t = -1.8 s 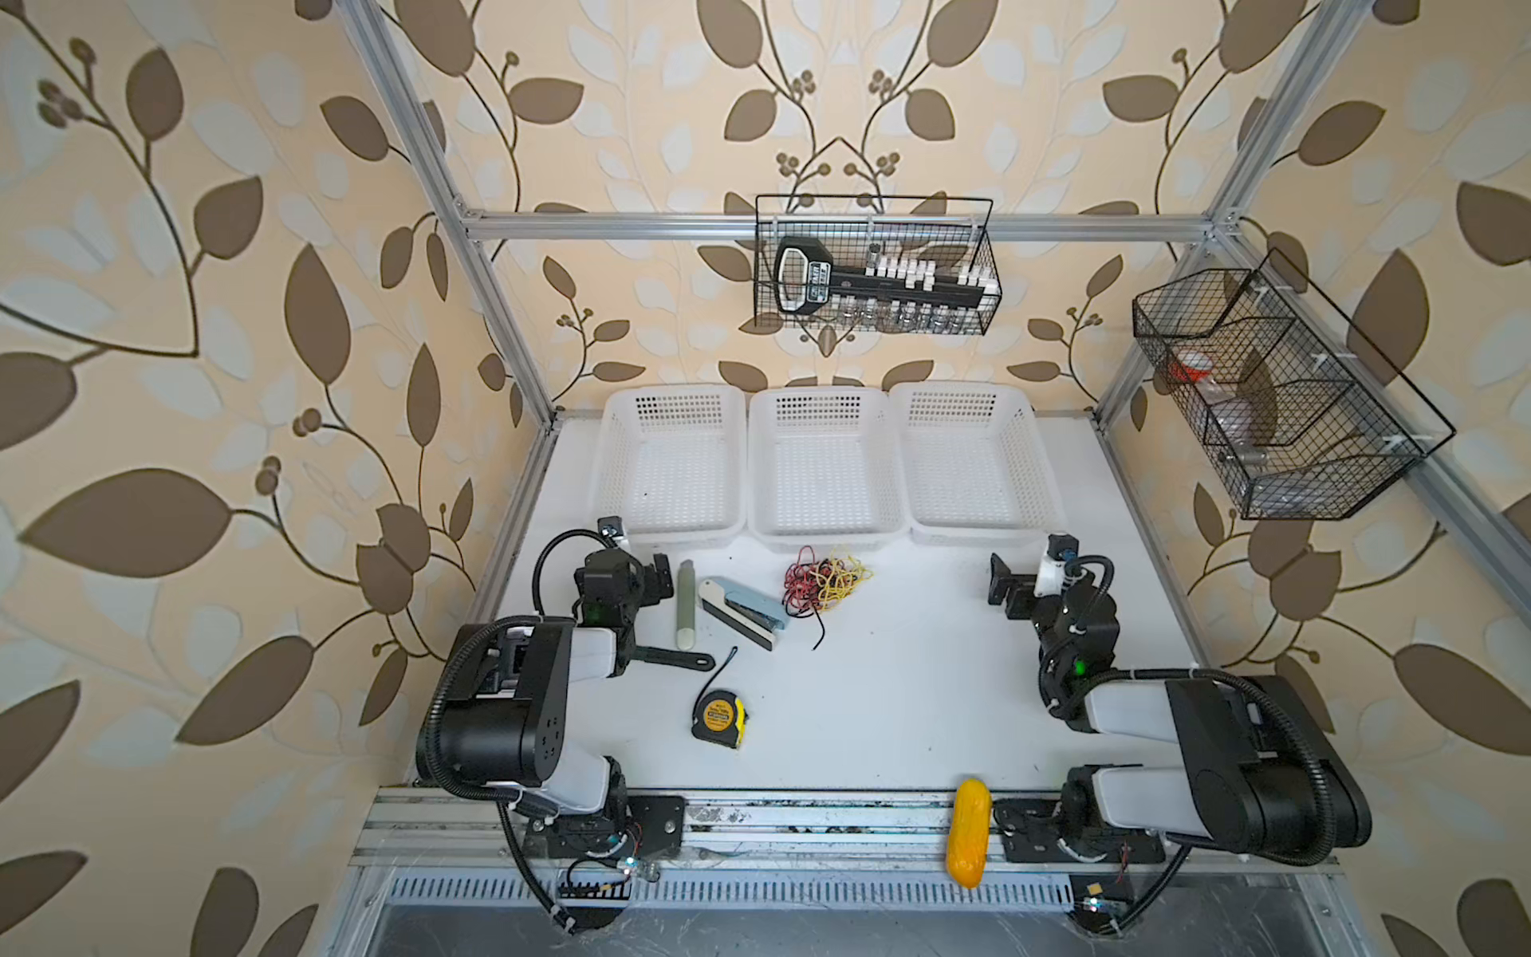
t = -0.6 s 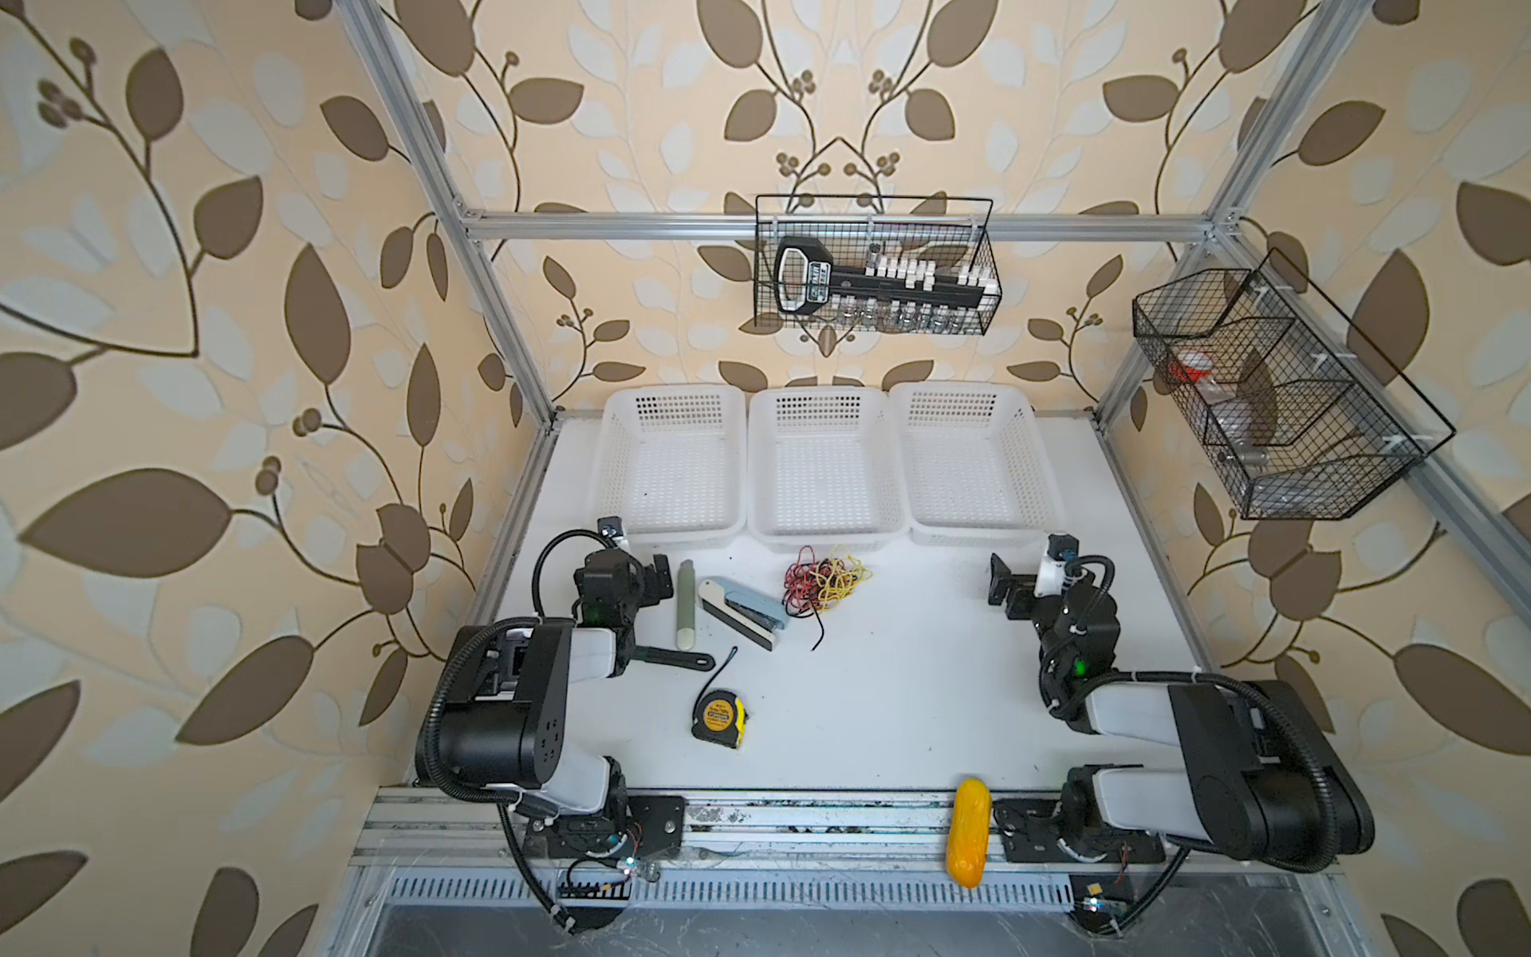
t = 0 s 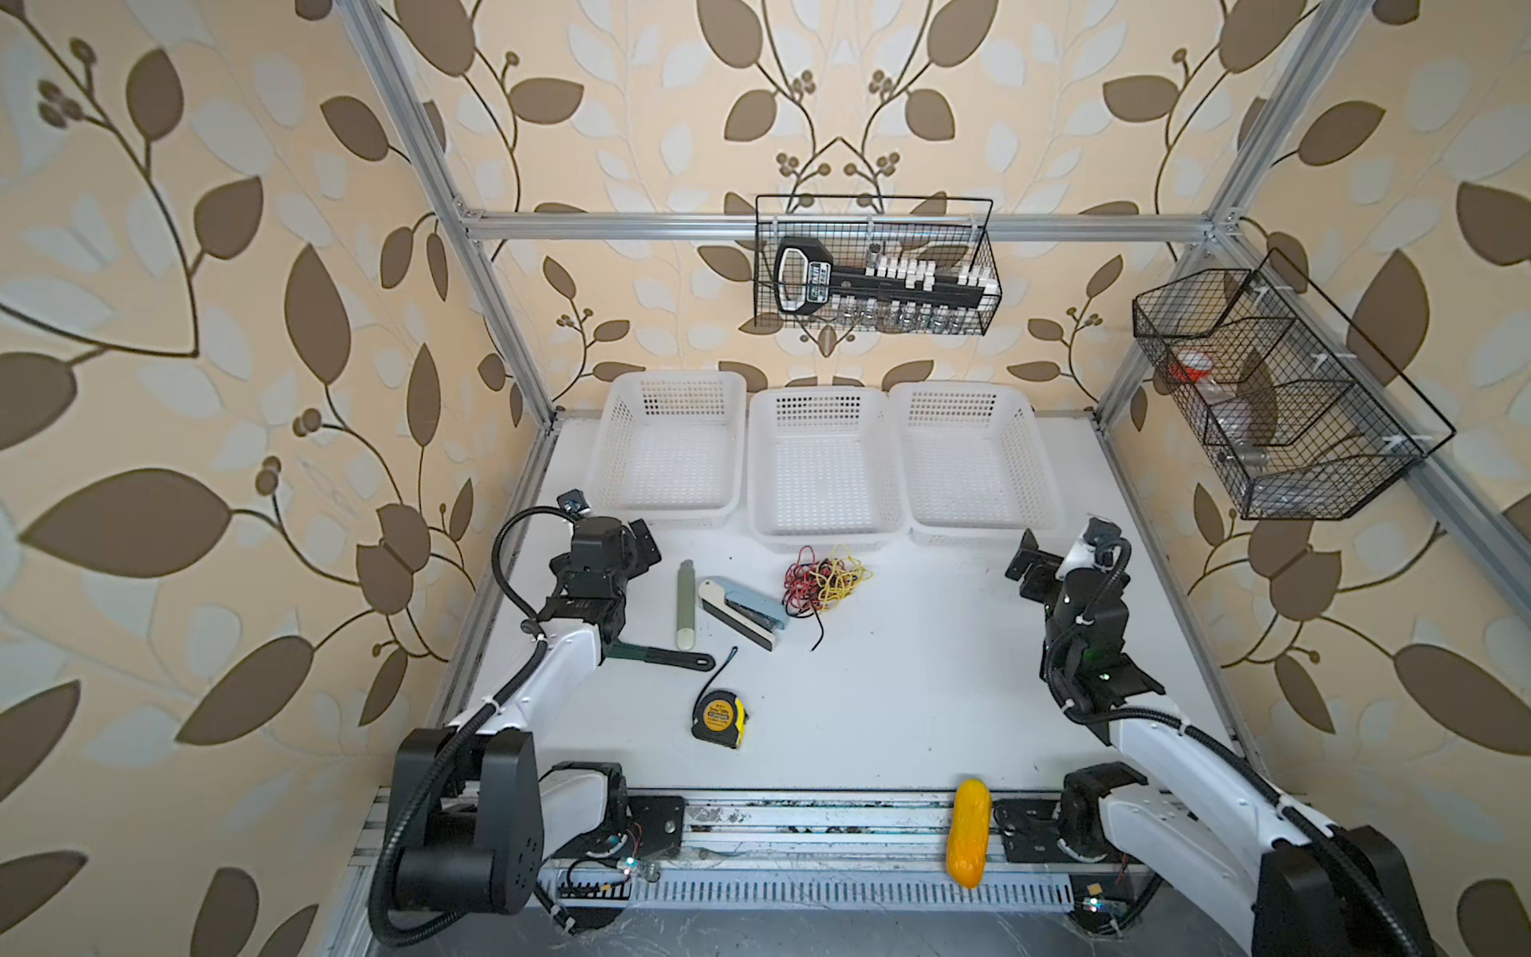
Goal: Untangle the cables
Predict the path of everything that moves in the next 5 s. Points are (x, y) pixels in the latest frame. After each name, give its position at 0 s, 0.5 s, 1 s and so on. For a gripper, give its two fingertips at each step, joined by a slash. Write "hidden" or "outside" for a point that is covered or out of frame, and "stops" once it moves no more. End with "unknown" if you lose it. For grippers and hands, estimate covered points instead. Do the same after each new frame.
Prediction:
red cable: (809, 584) (809, 584) (809, 584) (809, 584) (810, 587) (815, 601) (826, 616) (835, 607) (835, 597) (815, 601) (794, 606)
left gripper: (600, 522)/(643, 519) (682, 557)/(711, 555) (728, 571)/(748, 591) (759, 580)/(773, 613) (766, 581)/(779, 616) (787, 581)/(796, 617) (821, 591)/(824, 620) (818, 603)/(821, 621) (805, 608)/(808, 620) (788, 612)/(791, 624) (772, 616)/(774, 628)
right gripper: (1026, 531)/(1067, 545) (988, 560)/(1024, 574) (894, 591)/(909, 576) (832, 608)/(834, 575) (827, 608)/(829, 576) (837, 607)/(838, 580) (846, 597)/(844, 582) (876, 581)/(876, 571) (907, 570)/(909, 559) (883, 583)/(884, 565) (859, 597)/(859, 571)

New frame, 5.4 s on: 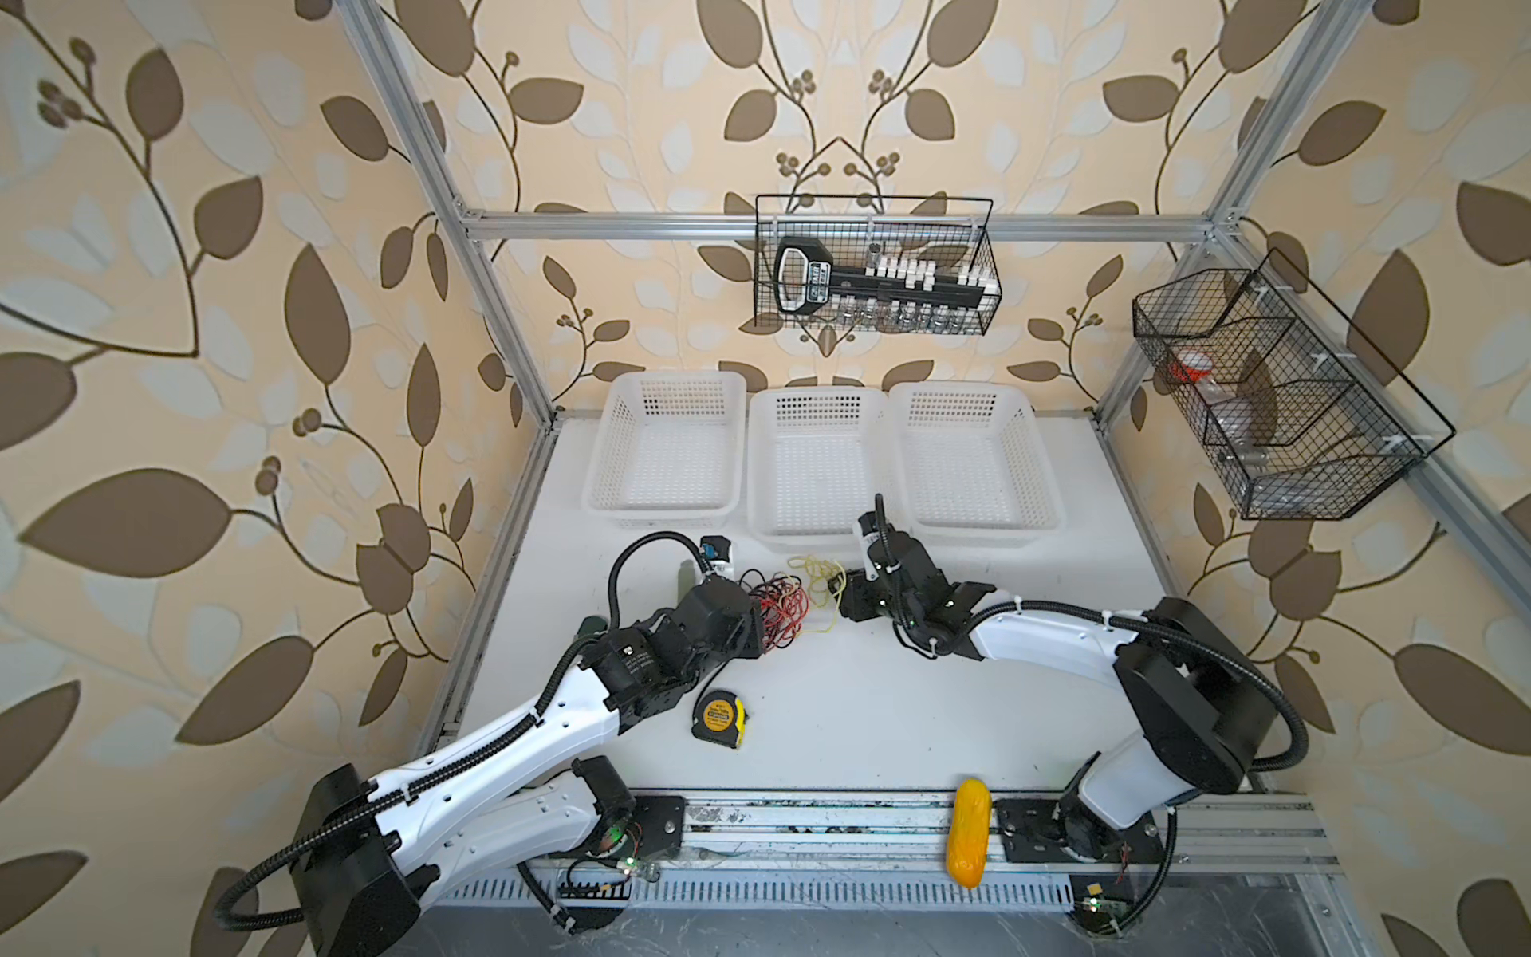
red cable: (777, 610) (775, 611) (776, 612) (782, 615) (803, 627) (818, 633) (822, 626) (825, 617) (825, 614) (825, 612) (858, 595)
bundled yellow cable: (820, 584) (820, 581) (832, 586) (895, 557) (954, 512) (970, 509) stops
thin yellow cable: (813, 601) (809, 602) (811, 608) (823, 614) (847, 623) (862, 628) (862, 623) (859, 616) (858, 614) (856, 612) (902, 599)
black cable: (770, 603) (765, 604) (766, 606) (774, 609) (794, 623) (809, 630) (815, 623) (818, 612) (818, 610) (818, 610) (839, 604)
black cable: (768, 608) (765, 609) (766, 610) (773, 612) (790, 628) (803, 635) (809, 628) (812, 619) (813, 616) (813, 615) (831, 609)
left gripper: (758, 620)/(761, 632) (751, 621)/(754, 633) (752, 622)/(755, 634) (758, 623)/(761, 635) (777, 629)/(778, 641) (791, 630)/(791, 642) (798, 622)/(798, 634) (805, 610)/(805, 622) stops
right gripper: (840, 608)/(840, 577) (823, 596)/(820, 570) (842, 592)/(842, 576) (909, 560)/(911, 548) (962, 517)/(966, 505) (959, 515)/(964, 490) (921, 551)/(923, 519) (865, 604)/(861, 575) (850, 605)/(846, 583) (844, 593)/(842, 579) (916, 550)/(918, 540)

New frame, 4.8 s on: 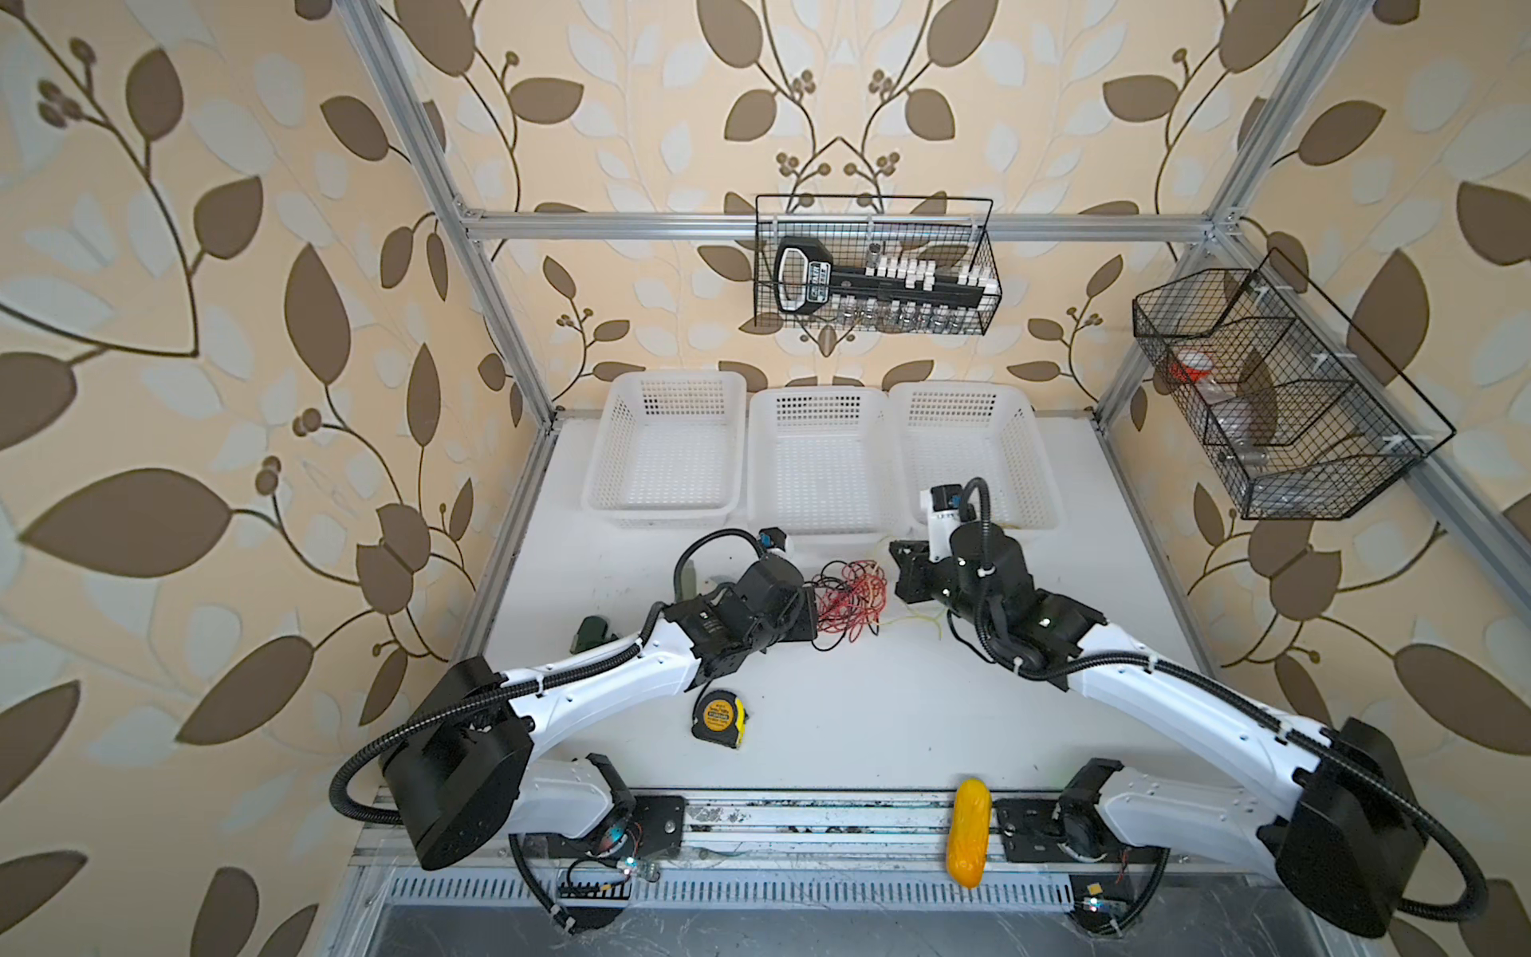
red cable: (852, 598) (867, 591) (871, 601) (868, 622) (871, 624) (859, 620) (864, 615) (849, 605) (842, 606) stops
thin yellow cable: (895, 601) (912, 597) (913, 601) (904, 610) (895, 608) (888, 603) (888, 598) (883, 577) (878, 576) stops
black cable: (837, 605) (842, 602) (846, 615) (849, 639) (856, 641) (847, 636) (849, 634) (847, 627) (841, 627) stops
left gripper: (813, 610)/(813, 622) (805, 614)/(806, 625) (809, 609)/(811, 630) (823, 601)/(823, 636) (844, 598)/(844, 636) (840, 598)/(840, 620) (832, 601)/(832, 615) (818, 603)/(818, 617) (807, 601)/(808, 616) (796, 599)/(798, 616) (789, 598)/(792, 615)
right gripper: (890, 553)/(892, 543) (955, 546)/(957, 535) (948, 548)/(950, 537) (892, 557)/(895, 548) (873, 555)/(876, 548) (866, 555)/(868, 548) (868, 553)/(871, 545) (933, 548)/(935, 541) (923, 549)/(925, 542) (912, 550)/(915, 542) (901, 549)/(904, 542)

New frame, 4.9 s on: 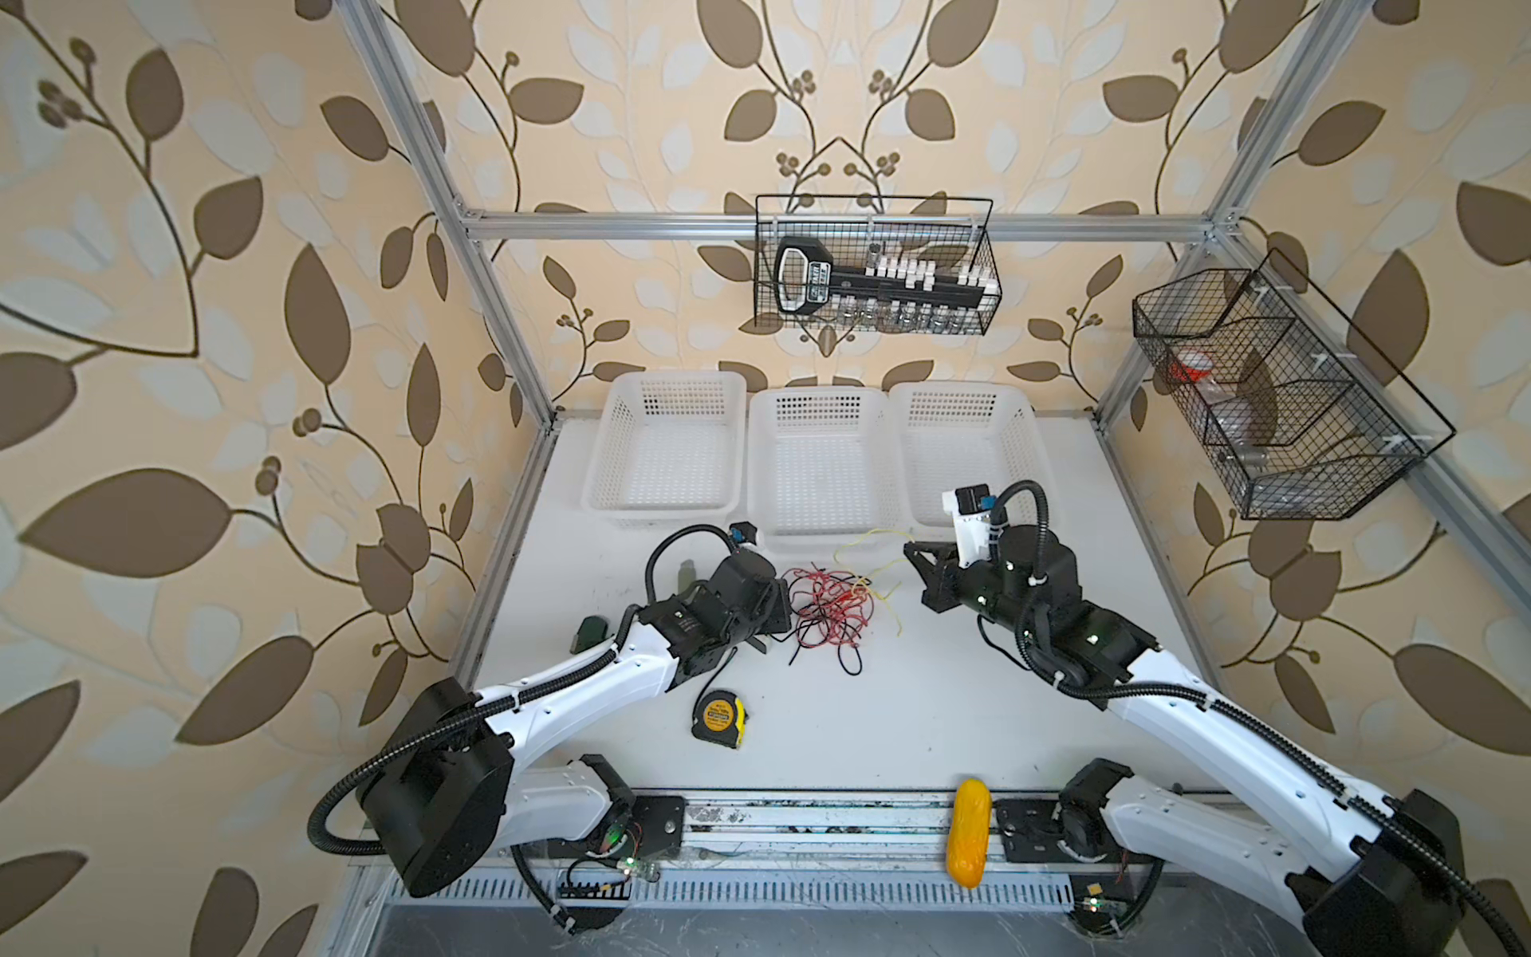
thin yellow cable: (868, 574) (857, 565) (846, 556) (856, 540) (886, 522) (924, 511) (978, 486) (974, 490) (965, 477) (959, 466) (957, 462)
black cable: (830, 627) (834, 629) (838, 631) (841, 629) (842, 628) (840, 631) (837, 634) (840, 638) (853, 635) (862, 631) (865, 629)
black cable: (813, 624) (816, 625) (819, 626) (824, 629) (826, 633) (823, 636) (818, 639) (821, 641) (833, 641) (840, 640) (846, 639)
left gripper: (787, 598)/(789, 615) (799, 596)/(800, 614) (811, 594)/(811, 613) (817, 595)/(817, 611) (816, 597)/(816, 611) (809, 600)/(809, 615) (801, 603)/(801, 617) (803, 604)/(803, 621) (814, 595)/(812, 627) stops
right gripper: (904, 550)/(907, 543) (889, 544)/(892, 537) (874, 538)/(877, 531) (896, 529)/(899, 522) (936, 517)/(941, 510) (967, 505)/(974, 499) (1014, 481)/(1021, 476) (1012, 464)/(1019, 455) (998, 461)/(1007, 448) (983, 482)/(988, 459) (942, 566)/(934, 535)

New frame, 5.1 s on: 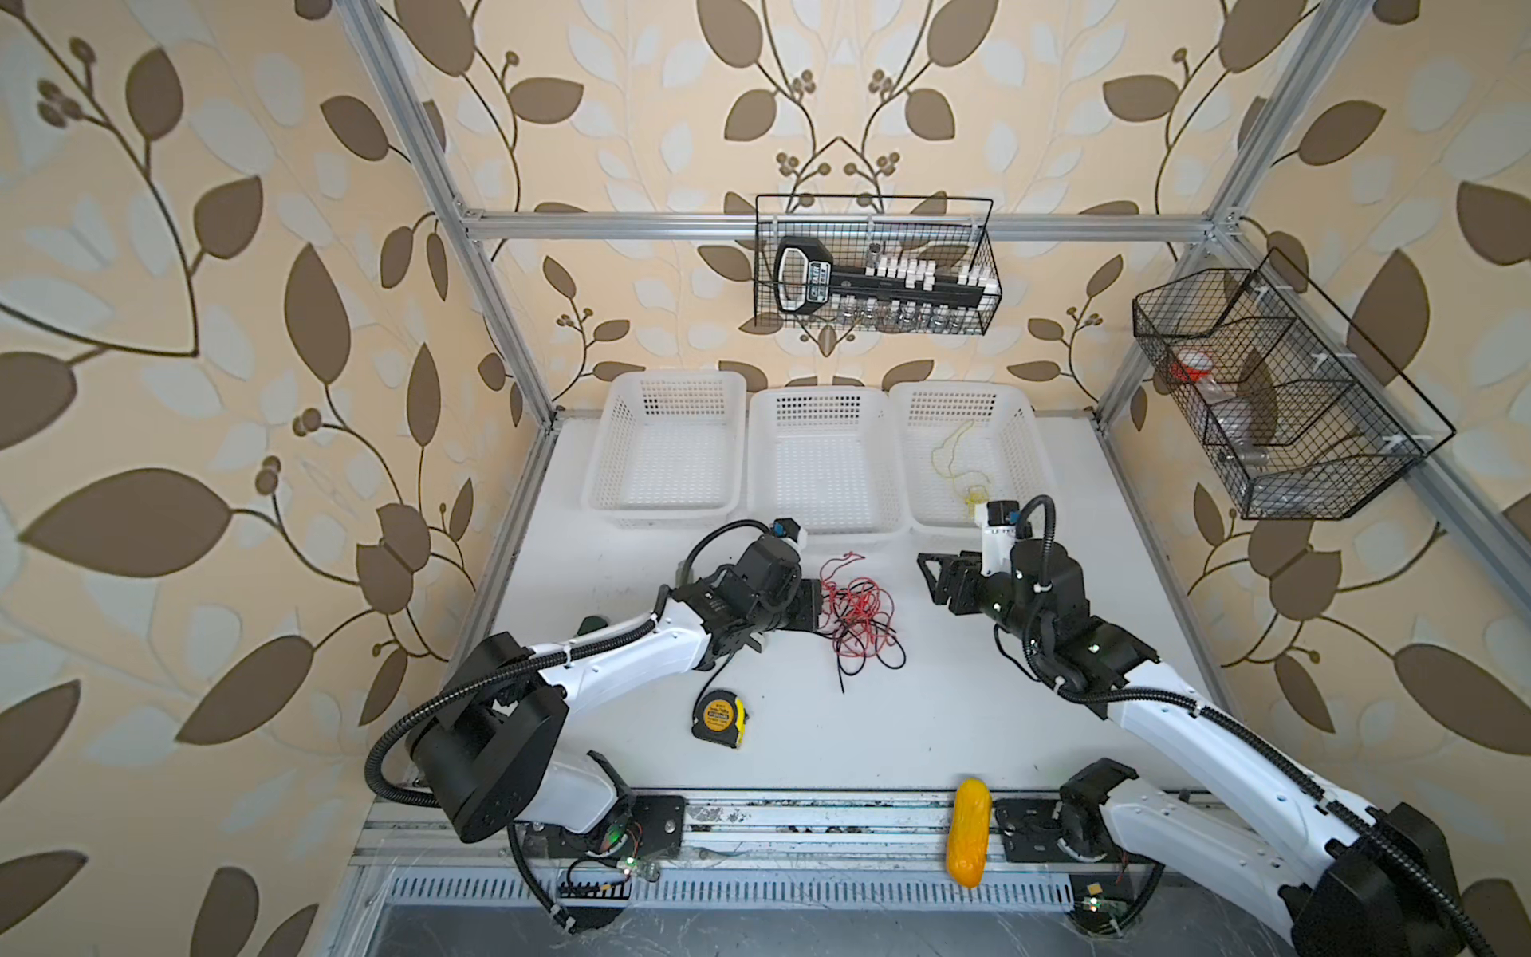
black cable: (866, 629) (869, 626) (871, 622) (870, 623) (865, 626) (864, 627) (864, 628) (873, 620) (888, 604) (903, 588) (932, 544)
black cable: (847, 639) (850, 638) (852, 637) (849, 643) (834, 662) (826, 671) (825, 674) (827, 677) (830, 680) stops
left gripper: (820, 586)/(818, 627) (823, 585)/(820, 626) (822, 582)/(820, 625) (822, 583)/(820, 627) (831, 580)/(829, 629) (835, 579)/(832, 629) (846, 573)/(843, 619) (851, 576)/(847, 613) (846, 586)/(844, 614) (842, 596)/(841, 615) (840, 601)/(840, 615)
right gripper: (931, 589)/(919, 557) (879, 626)/(868, 595) (873, 622)/(867, 592) (875, 619)/(872, 586) (884, 616)/(876, 586) (900, 638)/(889, 612) (906, 660)/(897, 644) (918, 648)/(913, 637) (940, 620)/(939, 610) (962, 593)/(965, 583) (998, 538)/(1003, 529)

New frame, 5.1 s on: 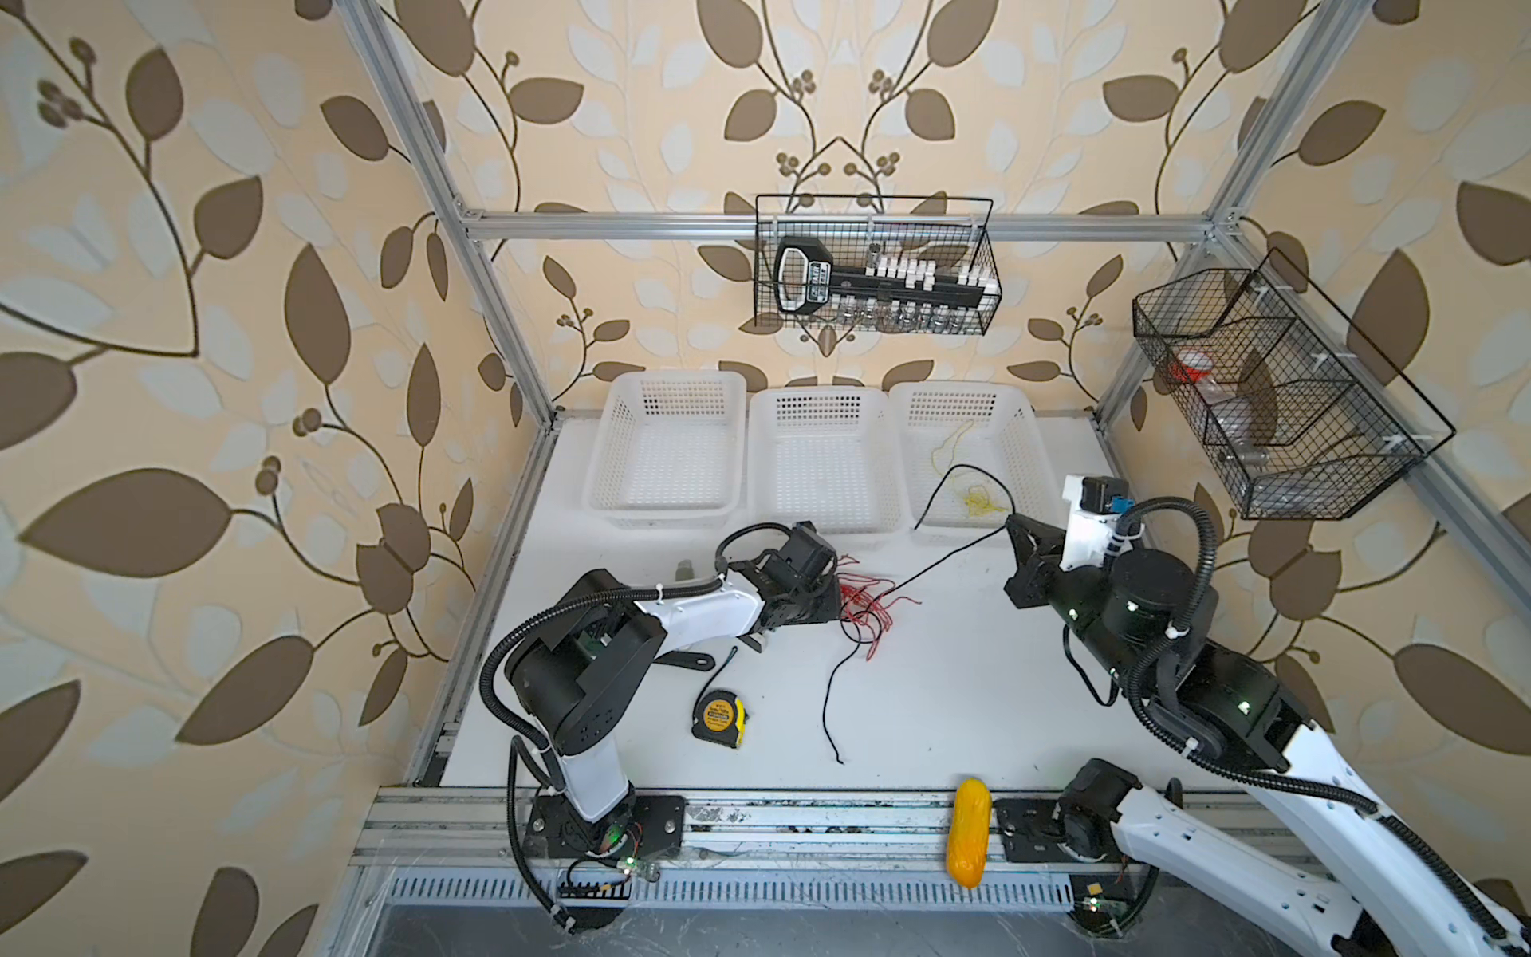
black cable: (940, 531) (981, 490) (1016, 463) (1024, 447) (938, 398) (892, 397) (858, 459) (831, 483) (823, 496) stops
right gripper: (1007, 524)/(1012, 514) (1057, 474)/(1065, 464) (1092, 423)/(1100, 414) (1086, 397)/(1096, 390) (1012, 323)/(1021, 315) (939, 322)/(948, 314) (906, 413)/(912, 403) (867, 470)/(870, 456) (864, 490)/(863, 461) (885, 522)/(876, 488) (873, 617)/(859, 584)

